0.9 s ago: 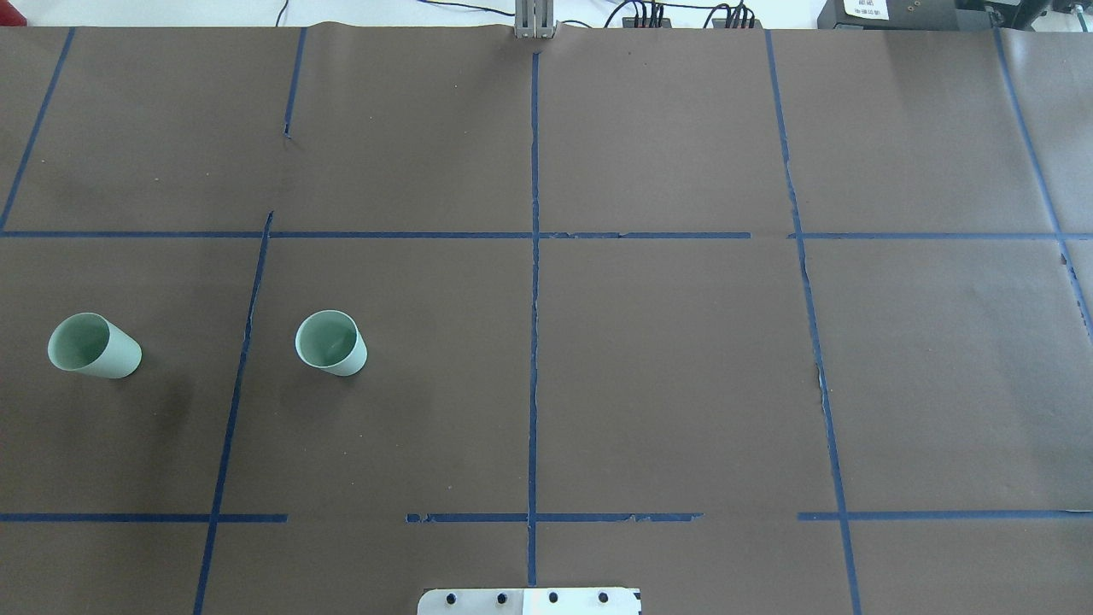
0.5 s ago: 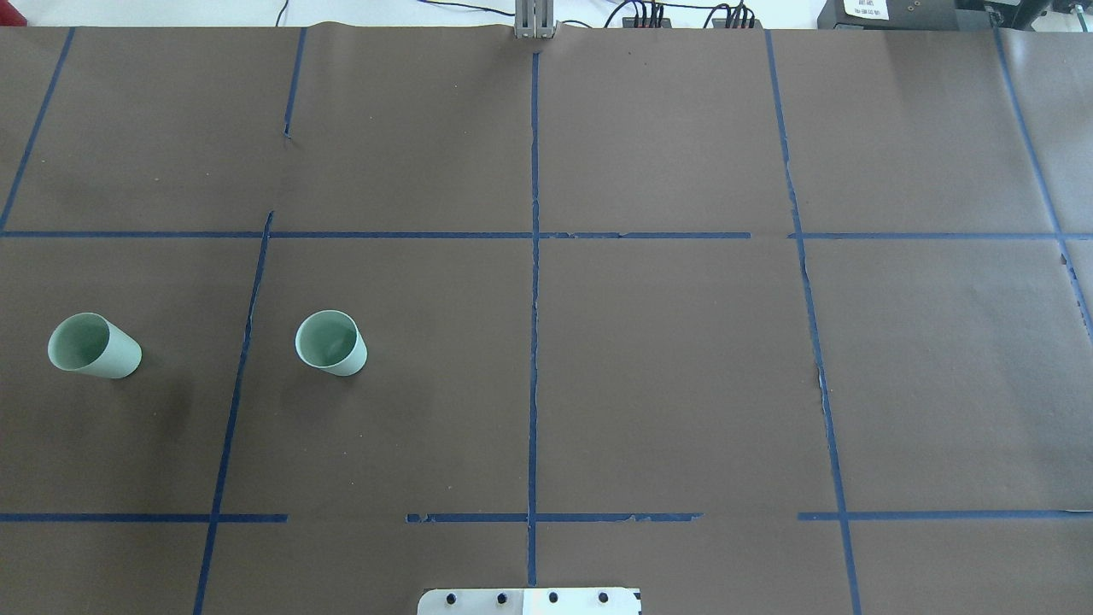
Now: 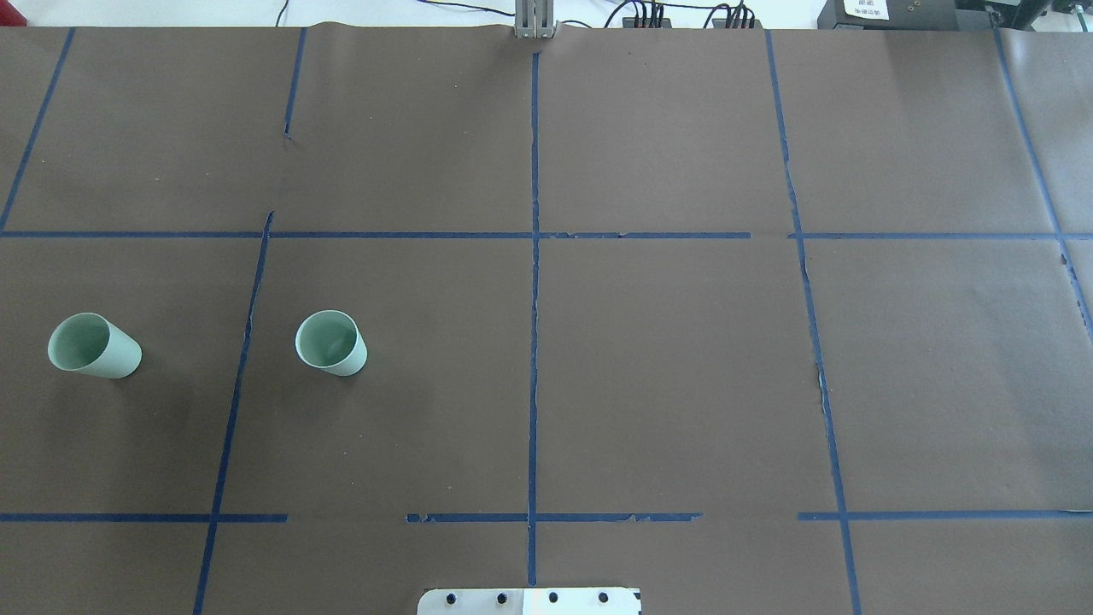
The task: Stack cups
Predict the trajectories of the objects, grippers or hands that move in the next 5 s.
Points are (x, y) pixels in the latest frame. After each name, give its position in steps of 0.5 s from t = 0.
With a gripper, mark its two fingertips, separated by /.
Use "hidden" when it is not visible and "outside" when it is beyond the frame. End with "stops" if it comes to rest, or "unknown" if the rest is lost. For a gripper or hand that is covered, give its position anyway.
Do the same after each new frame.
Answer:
pale green cup: (94, 347) (94, 347) (94, 347) (94, 347) (94, 347) (94, 346) (95, 341) (86, 313) (89, 276) (178, 274) (254, 278)
black robot gripper: outside outside outside (46, 315)/(0, 325) (70, 329)/(3, 339) (84, 339)/(21, 346) (78, 341)/(51, 344) (64, 317)/(43, 319) (66, 283)/(43, 286) (155, 282)/(134, 283) (232, 285)/(214, 287)

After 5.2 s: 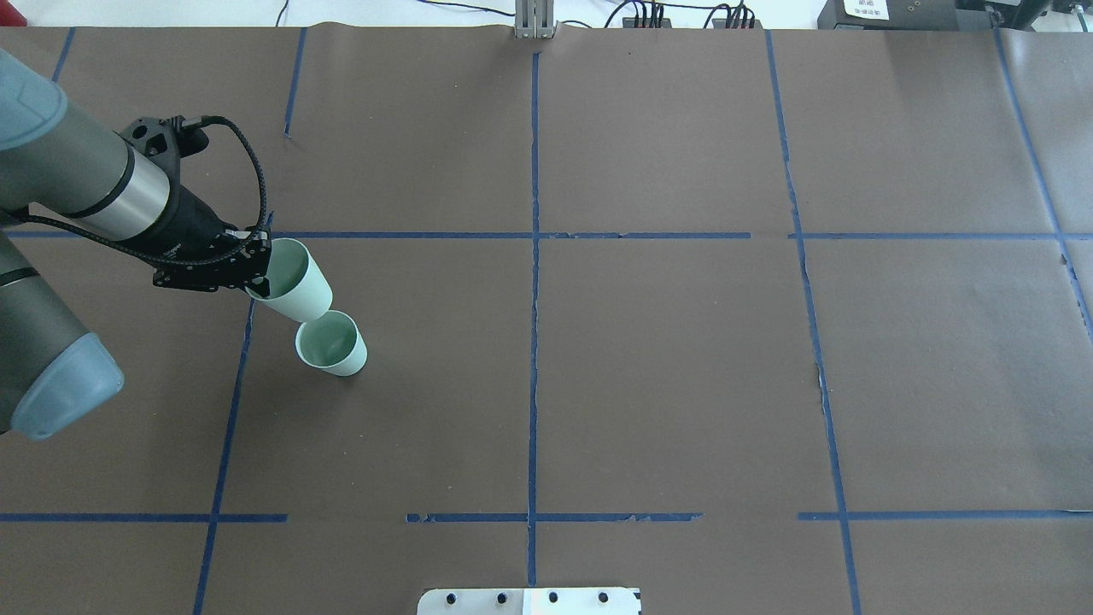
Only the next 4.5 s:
pale green cup: (289, 280) (298, 295) (308, 310) (318, 326) (326, 338) stops
black robot gripper: (268, 287)/(251, 289) (279, 301)/(262, 303) (289, 305)/(254, 312) (300, 307)/(243, 320) (302, 300)/(228, 318) (203, 235)/(125, 249) (79, 169)/(0, 178) outside outside outside

